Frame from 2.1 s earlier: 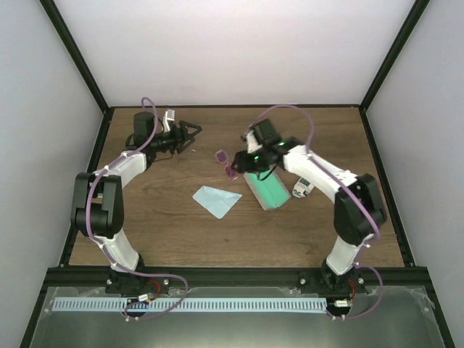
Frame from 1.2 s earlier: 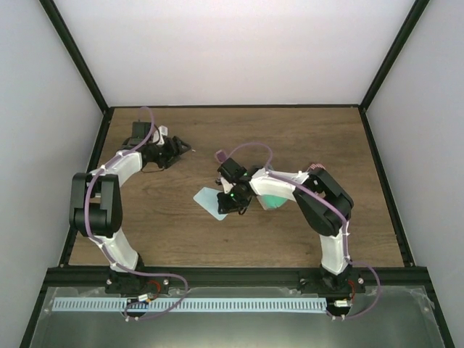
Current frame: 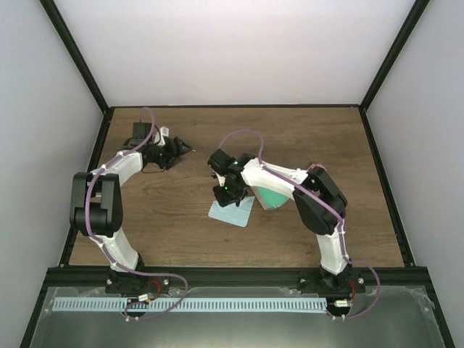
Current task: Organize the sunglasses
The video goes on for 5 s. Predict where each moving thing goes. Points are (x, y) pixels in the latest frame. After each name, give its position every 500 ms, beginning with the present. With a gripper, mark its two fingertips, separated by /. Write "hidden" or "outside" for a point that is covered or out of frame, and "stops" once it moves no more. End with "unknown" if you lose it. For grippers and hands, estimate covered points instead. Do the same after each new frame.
right gripper: (222, 207)/(216, 199) (220, 216)/(214, 208) (220, 214)/(213, 206) (219, 213)/(213, 206) (219, 214)/(213, 206) (219, 213)/(213, 206) (218, 212)/(213, 206) (217, 212)/(212, 207) (216, 212)/(211, 207) (215, 215)/(210, 211) (216, 218)/(211, 213)

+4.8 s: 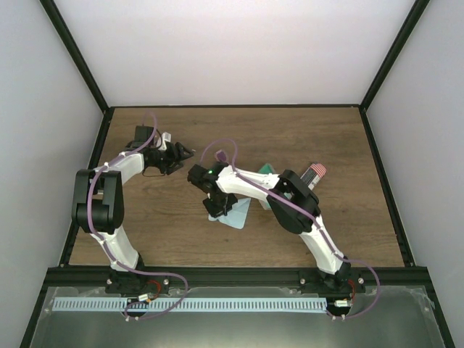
left gripper: (194, 154)/(183, 165) (194, 154)/(183, 165) (204, 166)/(200, 172) (204, 184)/(201, 189) (206, 191)/(203, 196) (210, 203)/(207, 208) (214, 215)/(211, 220) (212, 214)/(208, 219) (213, 215)/(210, 219) (214, 214)/(211, 217) (214, 213)/(211, 215)
right gripper: (215, 217)/(211, 214) (216, 218)/(210, 212) (232, 222)/(226, 217) (236, 231)/(231, 225) (235, 229)/(230, 224) (236, 228)/(231, 224) stops

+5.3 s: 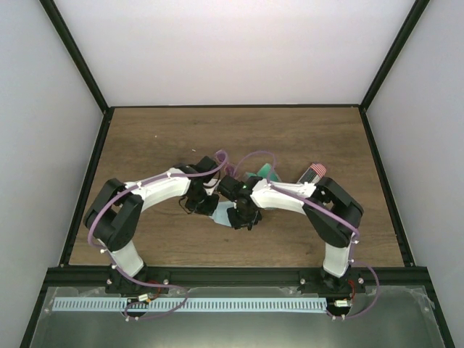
light blue cleaning cloth: (231, 214) (231, 214) (229, 212) (225, 201) (224, 184) (223, 167) (223, 167) (222, 178) (221, 175) (223, 172) (227, 190)
left gripper: (213, 213)/(210, 215) (213, 214)/(210, 216) (215, 210)/(212, 212) (218, 198)/(215, 200) (218, 180)/(215, 182) (217, 162)/(215, 165) (215, 161)/(213, 164) (210, 175)/(208, 177) (207, 177)/(205, 180) (209, 170)/(207, 173) (205, 186)/(203, 189)
right gripper: (237, 229)/(232, 225) (237, 229)/(233, 226) (234, 222)/(232, 220) (231, 206)/(229, 203) (231, 187)/(229, 184) (231, 168)/(228, 165) (233, 168)/(231, 165) (237, 180)/(234, 178) (239, 178)/(237, 176) (237, 171)/(235, 169) (241, 189)/(239, 187)

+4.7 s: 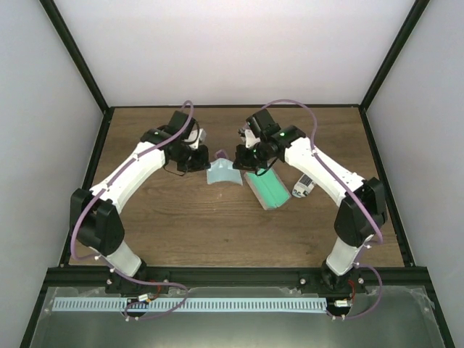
light blue cleaning cloth: (224, 173) (231, 205) (231, 206) (234, 208) stops
open green-lined glasses case: (267, 188) (267, 188) (267, 188) (267, 186) (266, 186) (266, 184) (267, 181) (268, 176) (269, 174) stops
left gripper: (210, 166)/(208, 169) (200, 203)/(198, 207) (204, 205)/(201, 210) (217, 194)/(210, 198) (222, 197)/(214, 200) (223, 196)/(216, 199) (223, 196)/(217, 198) stops
right gripper: (235, 169)/(233, 167) (247, 207)/(245, 205) (247, 210)/(245, 207) (252, 218)/(250, 215) (252, 222)/(250, 219) (252, 213)/(249, 210) (252, 203)/(248, 201) (253, 201)/(248, 198) (251, 198)/(247, 195) (250, 195)/(246, 193) (246, 192)/(243, 189)

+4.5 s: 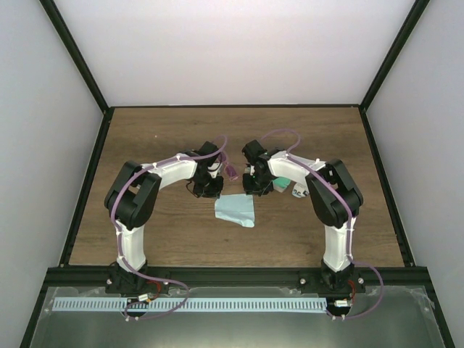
light blue cleaning cloth: (236, 210) (236, 207) (236, 205) (234, 194) (234, 187) (233, 186) (233, 188) (233, 190) (233, 192) stops
left gripper: (220, 196)/(218, 198) (221, 194)/(218, 196) (221, 191)/(218, 194) (223, 179)/(220, 181) (224, 172)/(221, 174) (224, 172)/(221, 175) (224, 176)/(221, 178) (224, 178)/(221, 180) (222, 179)/(219, 181) (221, 184)/(218, 186) (221, 185)/(218, 187)
right gripper: (250, 195)/(246, 193) (246, 191)/(243, 189) (242, 188)/(239, 186) (241, 180)/(239, 178) (244, 178)/(241, 176) (244, 179)/(241, 177) (244, 181)/(241, 179) (243, 185)/(241, 183) (242, 191)/(239, 189) (242, 195)/(239, 193) (243, 197)/(240, 195)

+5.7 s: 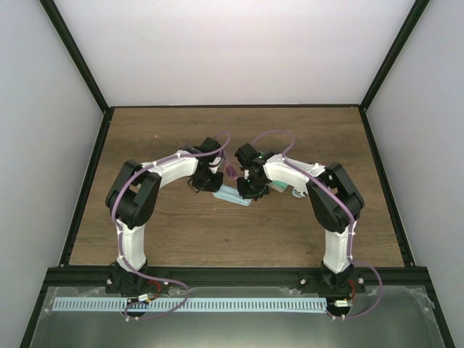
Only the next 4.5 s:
light blue cleaning cloth: (233, 195) (233, 195) (233, 195) (232, 195) (231, 195) (230, 194) (230, 188) (235, 174) (249, 168) (264, 166)
left gripper: (219, 190)/(216, 192) (220, 189)/(216, 191) (222, 187)/(215, 189) (221, 190)/(215, 192) (220, 190)/(216, 192) (219, 189)/(216, 192) (221, 183)/(218, 186) (229, 167)/(226, 169) (244, 161)/(241, 164) (260, 160)/(257, 163)
right gripper: (244, 199)/(241, 196) (245, 198)/(240, 196) (247, 198)/(239, 194) (246, 200)/(238, 196) (243, 200)/(237, 196) (240, 196)/(236, 194) (237, 190)/(234, 188) (244, 181)/(240, 179) (256, 176)/(252, 174) (268, 175)/(265, 173)

